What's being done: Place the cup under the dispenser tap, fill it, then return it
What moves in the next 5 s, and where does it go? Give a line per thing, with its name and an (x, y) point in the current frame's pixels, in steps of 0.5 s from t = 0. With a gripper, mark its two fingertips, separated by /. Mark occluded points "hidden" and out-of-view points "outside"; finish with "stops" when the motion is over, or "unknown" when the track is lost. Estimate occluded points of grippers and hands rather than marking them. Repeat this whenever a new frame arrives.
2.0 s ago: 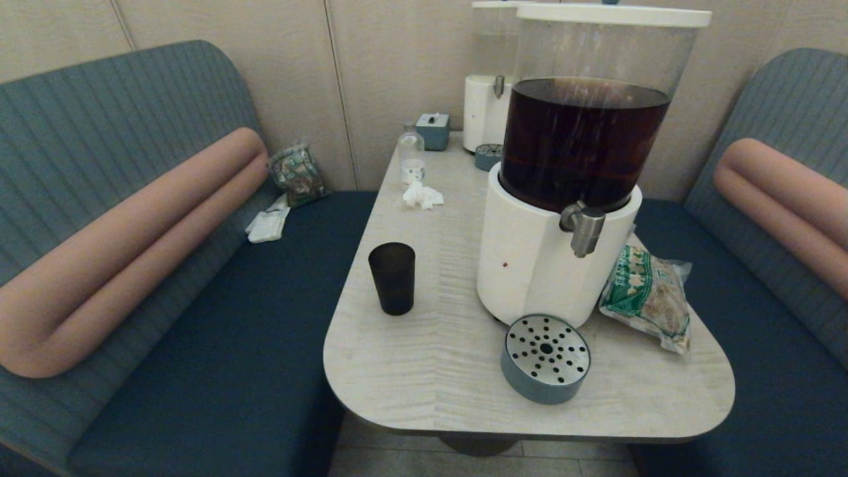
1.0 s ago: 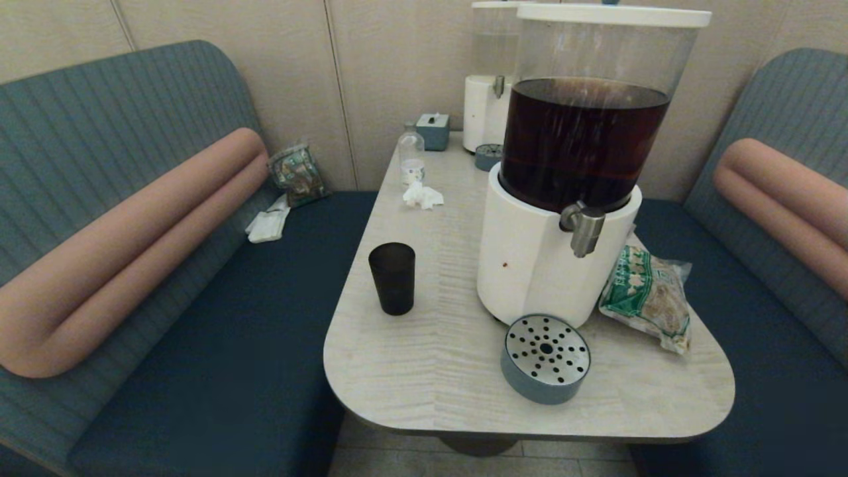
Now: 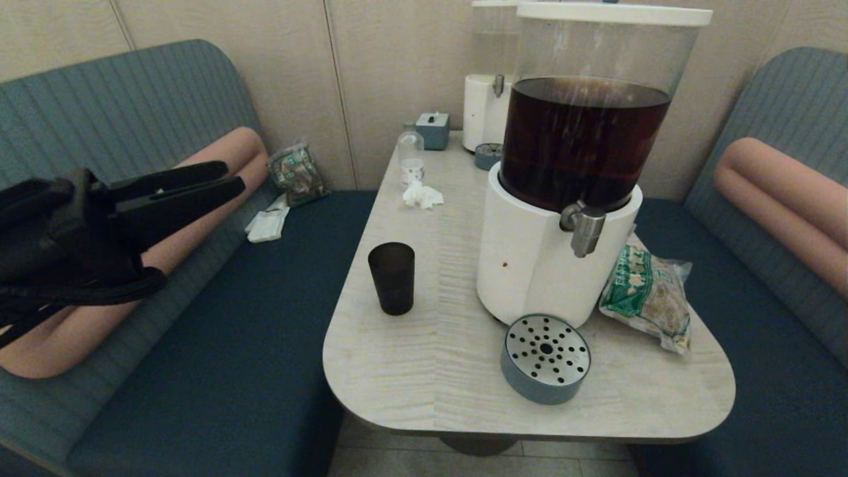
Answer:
dark plastic cup: (394, 278) (394, 278) (394, 278) (393, 278) (393, 276) (392, 276) (391, 275) (389, 273) (380, 258) (395, 263) (453, 272)
left gripper: (225, 167)/(244, 184) (260, 210)/(285, 244) (319, 248)/(339, 281) (364, 260)/(382, 292) (378, 261)/(396, 295) (391, 259)/(408, 293) (398, 258)/(413, 288) (397, 259)/(407, 284) (389, 245)/(401, 270) (408, 251)/(421, 279) (472, 261)/(484, 289)

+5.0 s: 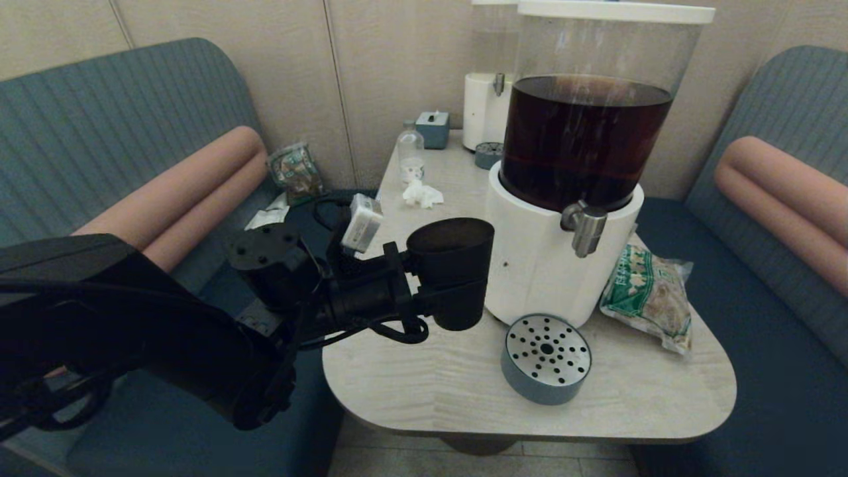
dark plastic cup: (453, 272) (485, 279) (506, 292) (526, 306) (546, 319) (549, 318) (552, 317) stops
left gripper: (472, 261)/(484, 289) (503, 268)/(516, 295) (522, 280)/(537, 306) (541, 292)/(556, 318) (559, 303)/(576, 330) (560, 301)/(581, 332) (550, 298)/(582, 339) (539, 298)/(580, 349) (534, 302)/(574, 358) (527, 302)/(566, 358) (505, 296)/(537, 350)

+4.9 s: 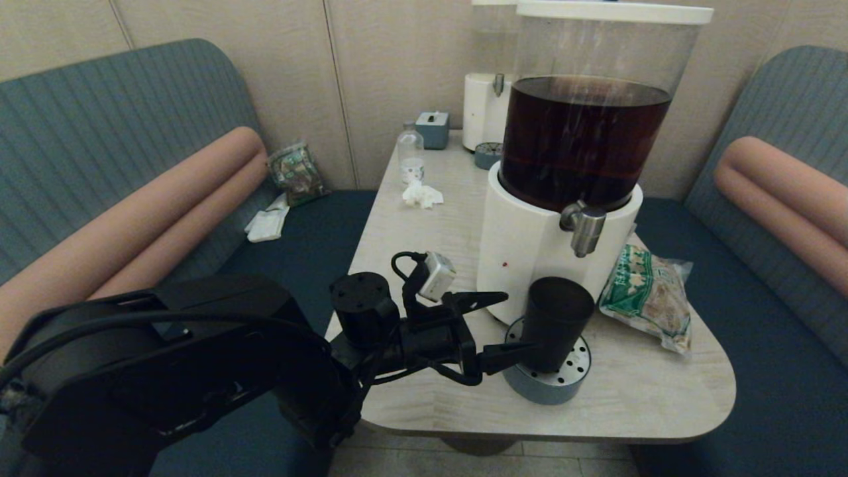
left gripper: (507, 295)/(539, 348) (492, 294)/(524, 349) (377, 238)/(415, 294) (95, 160)/(127, 219) outside outside outside outside outside outside outside

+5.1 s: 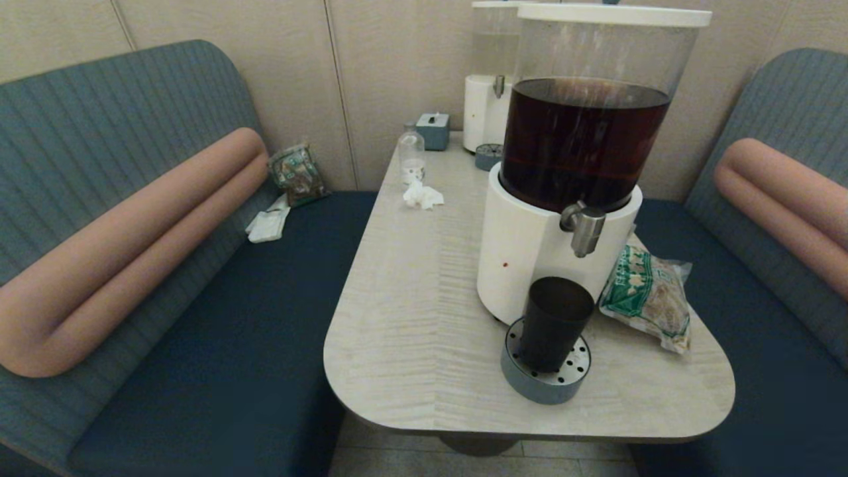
right gripper: outside outside (676, 187)/(679, 182) (654, 189)/(657, 183) (623, 197)/(626, 192) (598, 200)/(600, 195) (577, 201)/(579, 196) (565, 200)/(568, 195) stops

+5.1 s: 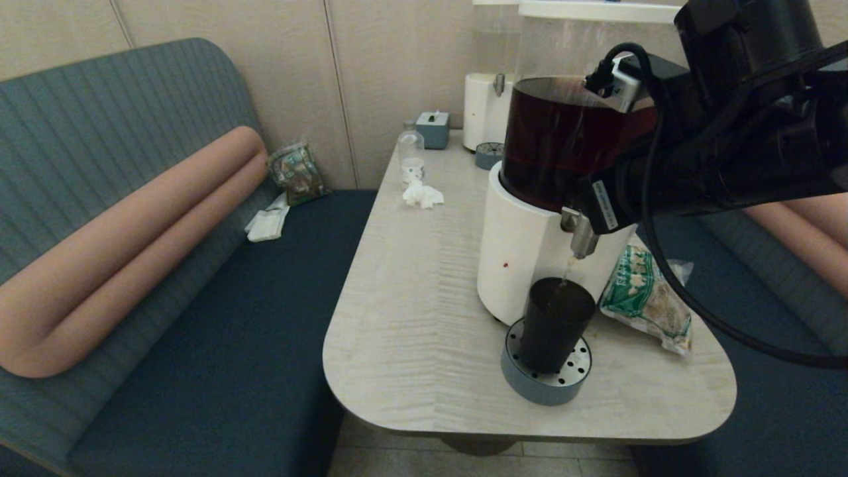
right gripper: (563, 199)/(566, 193) (600, 191)/(602, 186) (636, 183)/(639, 178) (670, 176)/(673, 171) outside outside outside outside outside outside outside

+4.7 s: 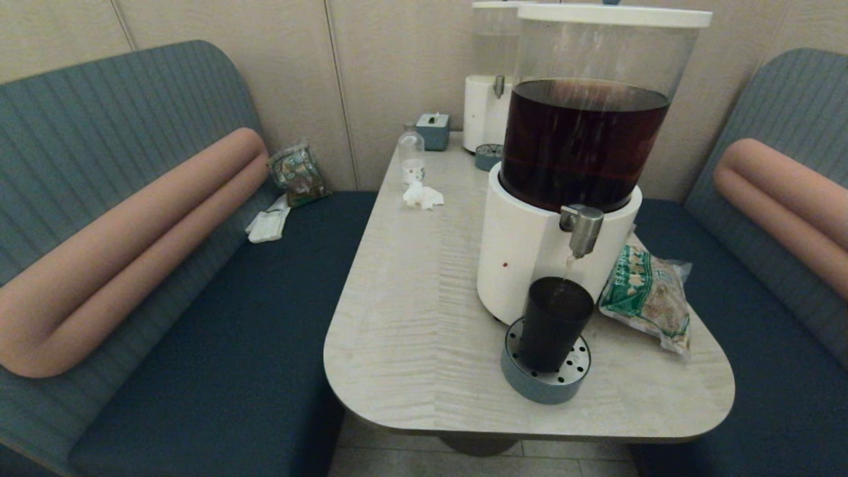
left gripper: outside outside outside (302, 111)/(359, 131) (391, 132)/(446, 157) (468, 150)/(523, 179) (493, 160)/(553, 191) (504, 171)/(565, 203) (512, 174)/(574, 207) (512, 167)/(570, 199) (513, 170)/(570, 199)

